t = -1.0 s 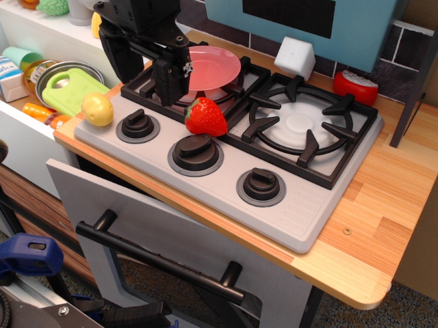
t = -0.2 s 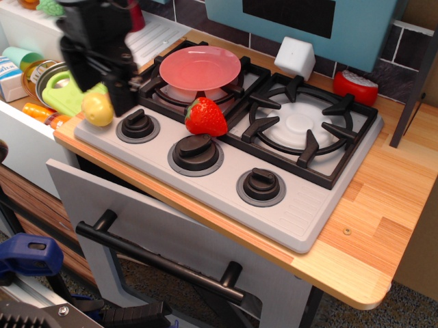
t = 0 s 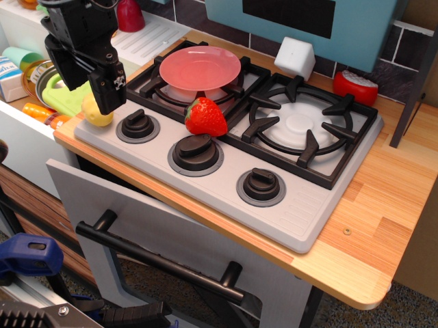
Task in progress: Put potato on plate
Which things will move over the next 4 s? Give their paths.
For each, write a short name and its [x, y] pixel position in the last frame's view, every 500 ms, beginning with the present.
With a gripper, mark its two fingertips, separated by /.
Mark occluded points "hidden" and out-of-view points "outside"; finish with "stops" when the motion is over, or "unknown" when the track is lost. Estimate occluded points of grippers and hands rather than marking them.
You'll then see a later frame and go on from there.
yellow potato: [97, 109] [97, 109] [97, 109] [94, 109] [88, 105] [132, 39] [170, 25] [200, 45] [218, 61]
black gripper: [78, 87]/[112, 110] [78, 94]/[110, 117] [74, 96]/[105, 118] [84, 109]/[112, 125] [79, 108]/[107, 122] [123, 44]/[150, 60] [160, 30]/[186, 45] [190, 48]/[214, 63] [210, 52]/[235, 69]

